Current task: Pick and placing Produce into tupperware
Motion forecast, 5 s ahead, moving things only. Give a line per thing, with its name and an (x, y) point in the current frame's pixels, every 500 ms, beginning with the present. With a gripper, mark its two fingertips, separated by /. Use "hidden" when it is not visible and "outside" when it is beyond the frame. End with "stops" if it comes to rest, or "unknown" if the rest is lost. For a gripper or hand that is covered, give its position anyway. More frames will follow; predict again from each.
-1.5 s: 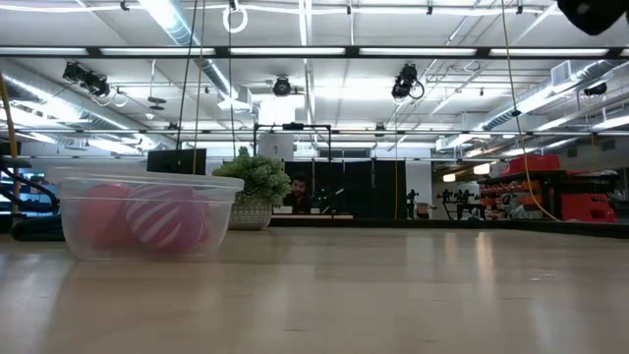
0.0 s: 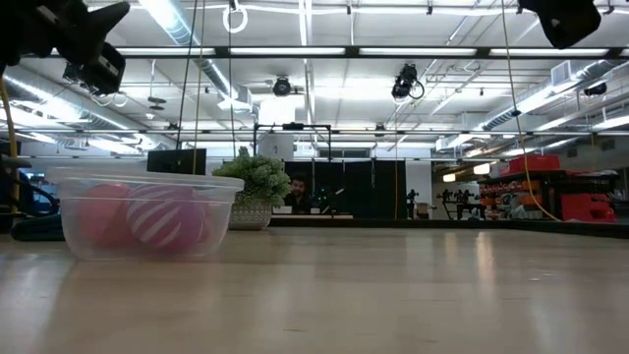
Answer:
robot's left gripper: (127, 3)/outside (126, 14)/outside (128, 7)/outside outside outside (132, 6)/outside (160, 29)/(145, 6) (172, 64)/(162, 46) (175, 67)/(167, 49) (156, 37)/(143, 17) (157, 52)/(146, 34)
robot's right gripper: outside outside outside outside outside/(559, 32) (598, 11)/(542, 54) (559, 30)/(514, 62) (512, 91)/(488, 114) (509, 99)/(488, 124) stops

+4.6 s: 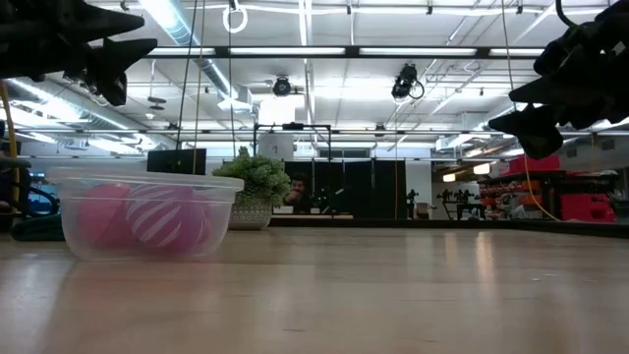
robot's left gripper: (155, 40)/(143, 20) (157, 56)/(146, 38) (157, 85)/(147, 69) (158, 82)/(147, 66) stops

